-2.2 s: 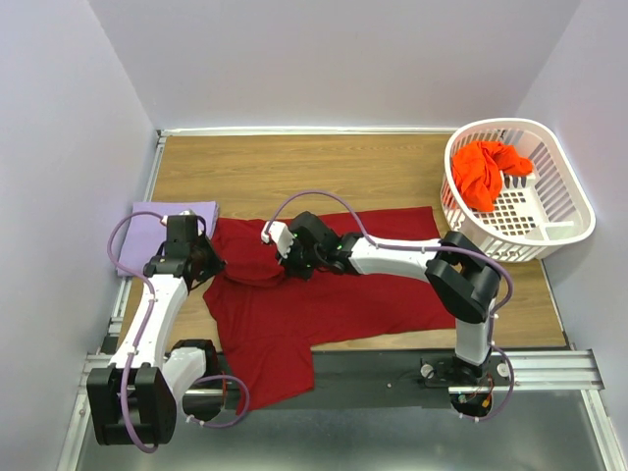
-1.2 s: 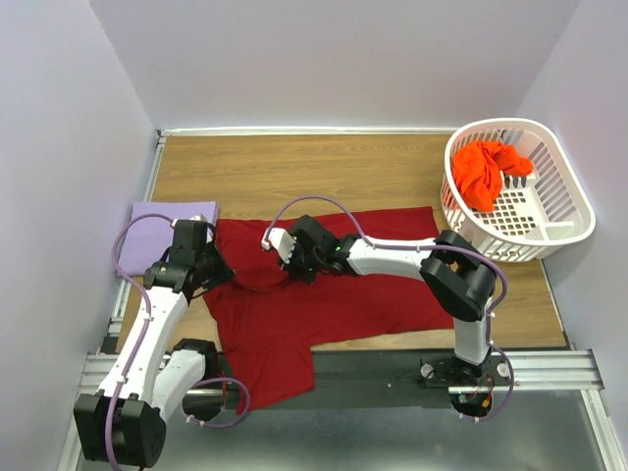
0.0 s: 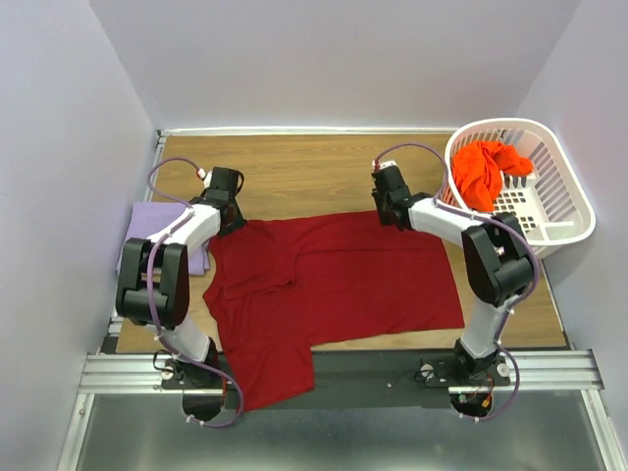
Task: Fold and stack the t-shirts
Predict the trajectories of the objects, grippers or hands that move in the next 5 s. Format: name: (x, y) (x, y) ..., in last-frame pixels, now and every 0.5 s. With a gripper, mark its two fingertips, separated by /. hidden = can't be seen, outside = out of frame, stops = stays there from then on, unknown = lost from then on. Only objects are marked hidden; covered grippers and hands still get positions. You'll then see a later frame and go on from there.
dark red t-shirt: (319, 288) (328, 273) (324, 250) stops
robot's left gripper: (231, 227)/(234, 226) (227, 224)/(228, 224) (232, 191)/(233, 191) (215, 169)/(225, 166) (211, 219)/(222, 215) (188, 227)/(200, 221) (182, 228)/(193, 221) (185, 227)/(196, 221) (219, 246)/(223, 244) (226, 245)/(228, 244) (224, 242)/(226, 241)
robot's right gripper: (386, 216)/(395, 213) (408, 207)/(416, 207) (407, 190)/(415, 190) (396, 182)/(408, 181) (335, 221)/(346, 216) (266, 320)/(269, 311) (264, 334)/(265, 325) (271, 344)/(271, 335) (273, 345)/(273, 337) (277, 348)/(277, 339) (281, 350)/(281, 341)

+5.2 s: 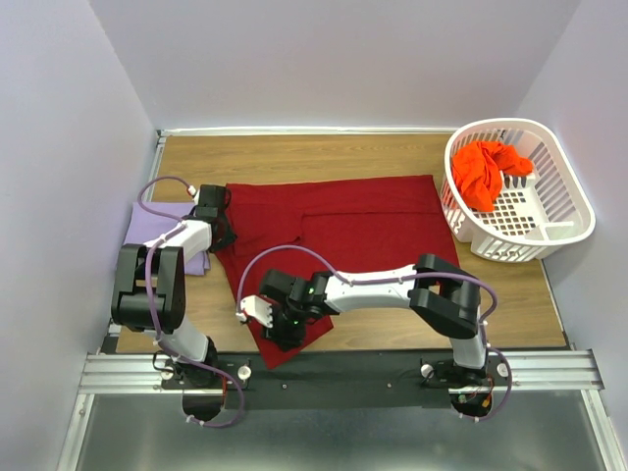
dark red t-shirt: (326, 249) (326, 249) (326, 249) (326, 249) (326, 249) (326, 249) (326, 249) (319, 248) (312, 250) stops
robot's left gripper: (222, 242)/(226, 240) (213, 227)/(225, 222) (223, 264)/(237, 259) (232, 288)/(242, 283) (231, 295)/(241, 290) (234, 292)/(241, 289) (238, 289)/(238, 289) (222, 268)/(222, 268) (218, 265)/(218, 265) (222, 256)/(222, 256) (225, 254)/(225, 254)
robot's right gripper: (283, 351)/(283, 342) (290, 320)/(296, 301) (334, 268)/(353, 255) (354, 254)/(374, 247) (351, 249)/(371, 242) (351, 246)/(371, 239) (351, 246)/(371, 239) (376, 247)/(398, 246) (419, 265)/(437, 272) (431, 285)/(442, 293) (426, 296)/(439, 305)

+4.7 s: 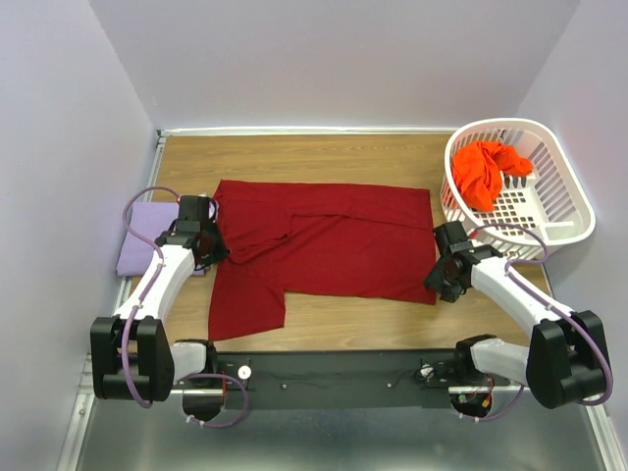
dark red t-shirt: (309, 250) (309, 250) (309, 250) (311, 249) (314, 240) (316, 230) stops
robot's left gripper: (224, 255)/(224, 255) (226, 254)/(226, 254) (226, 253)/(226, 253) (224, 257)/(224, 257) (219, 242)/(219, 242) (218, 230)/(218, 230) (220, 231)/(220, 231) (222, 227)/(222, 227) (213, 220)/(226, 214) (235, 230)/(254, 225) (249, 277)/(264, 273)
robot's right gripper: (429, 288)/(441, 297) (426, 297)/(438, 306) (431, 299)/(431, 299) (442, 282)/(442, 282) (449, 257)/(449, 257) (449, 242)/(449, 242) (444, 236)/(444, 236) (441, 232)/(441, 232) (433, 225)/(447, 229) (397, 218)/(422, 222) (391, 234)/(415, 237)

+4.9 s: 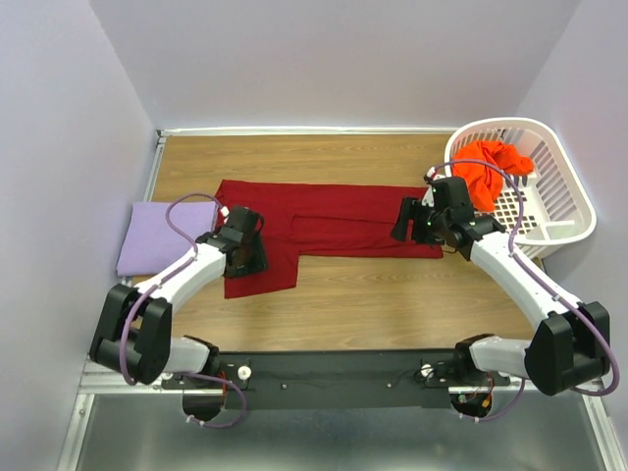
robot's left gripper: (247, 273)/(264, 268) (258, 274)/(260, 273) (257, 230)/(257, 230) (257, 189)/(257, 189) (252, 180)/(264, 180) (233, 189)/(246, 187) (210, 231)/(222, 228) (212, 224)/(223, 221) (222, 229)/(230, 226) (219, 244)/(226, 242) (218, 254)/(230, 249)
robot's right gripper: (392, 234)/(415, 236) (391, 242)/(414, 243) (390, 241)/(414, 241) (389, 243)/(412, 243) (385, 245)/(407, 245) (383, 245)/(395, 245) (382, 235)/(391, 235) (395, 199)/(404, 199) (411, 241)/(421, 242) (424, 247)/(434, 250) (417, 259)/(429, 262)

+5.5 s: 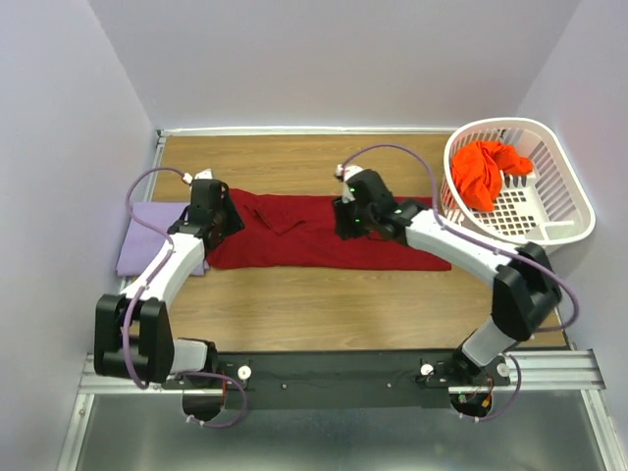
robot's left gripper: (226, 227)/(240, 221) (232, 225)/(246, 220) (230, 223)/(245, 217) (230, 223)/(245, 217) (230, 223)/(245, 218) (236, 226)/(250, 221) (249, 218)/(261, 212) (262, 222)/(272, 215) (266, 219)/(273, 215) (264, 216)/(264, 216) (247, 209)/(247, 209)
robot's right gripper: (337, 231)/(348, 226) (283, 236)/(291, 227) (272, 238)/(280, 229) (279, 230)/(279, 229) (281, 226)/(283, 223) (284, 219)/(284, 219) (297, 204)/(297, 204) (297, 204)/(297, 204) (296, 204)/(296, 204) (296, 204)/(296, 204) (295, 210)/(295, 210)

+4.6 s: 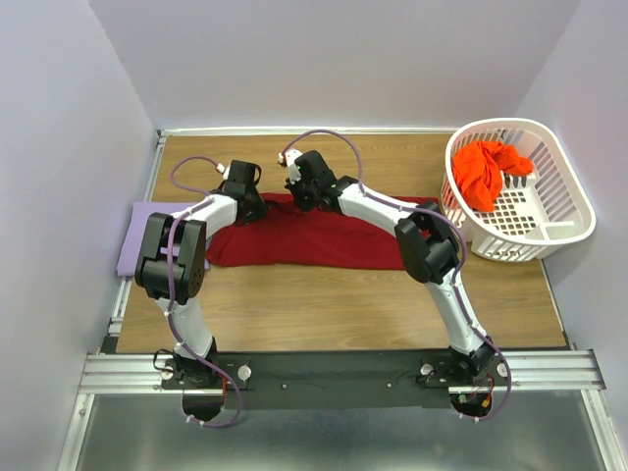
dark red t-shirt: (327, 231) (327, 231) (327, 231) (327, 231) (327, 231) (327, 231) (327, 231) (329, 230) (334, 231) (338, 233) (342, 235)
robot's left gripper: (262, 214)/(262, 214) (244, 209)/(244, 209) (239, 213)/(239, 213) (238, 216)/(238, 216) (234, 221)/(234, 221) (224, 221)/(239, 219) (239, 209)/(244, 208) (236, 216)/(240, 215) (240, 206)/(255, 202) (246, 245)/(260, 241) (257, 201)/(270, 199)
robot's right gripper: (295, 205)/(295, 205) (294, 212)/(294, 212) (291, 216)/(291, 216) (291, 223)/(291, 223) (290, 226)/(290, 226) (288, 239)/(294, 233) (285, 219)/(288, 217) (300, 221)/(303, 221) (325, 223)/(337, 218) (362, 256)/(378, 251) (331, 293)/(347, 288)

